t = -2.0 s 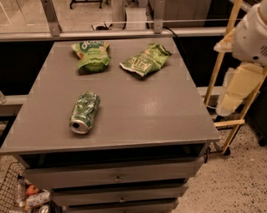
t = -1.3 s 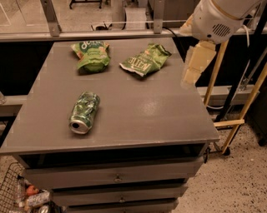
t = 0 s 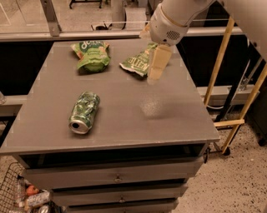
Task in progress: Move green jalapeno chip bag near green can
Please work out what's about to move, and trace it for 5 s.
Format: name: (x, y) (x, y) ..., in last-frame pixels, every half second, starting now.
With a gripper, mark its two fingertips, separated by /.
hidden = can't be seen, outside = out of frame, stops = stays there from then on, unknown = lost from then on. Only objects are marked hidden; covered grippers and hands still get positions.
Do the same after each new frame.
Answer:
robot gripper: (152, 83)/(141, 36) (152, 82)/(141, 37) (152, 82)/(142, 38) (152, 82)/(143, 39) (151, 82)/(144, 41) (151, 82)/(144, 44) (150, 84)/(145, 49) (148, 84)/(145, 53) (145, 80)/(144, 56) (143, 72)/(143, 61) (142, 66)/(142, 61)

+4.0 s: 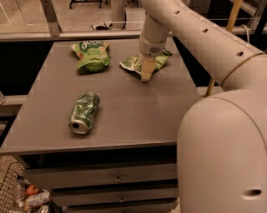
green jalapeno chip bag: (146, 60) (149, 59) (150, 59) (137, 60) (128, 62) (122, 64) (116, 66) (109, 74) (108, 78) (106, 81) (106, 81)
robot gripper: (145, 80)/(144, 56) (143, 72)/(143, 61) (142, 66)/(142, 61) (133, 55)/(132, 51) (126, 52)/(124, 48) (120, 52)/(118, 48) (114, 52)/(111, 48) (106, 64)/(104, 59) (103, 75)/(100, 69) (99, 80)/(96, 74) (99, 81)/(96, 74)

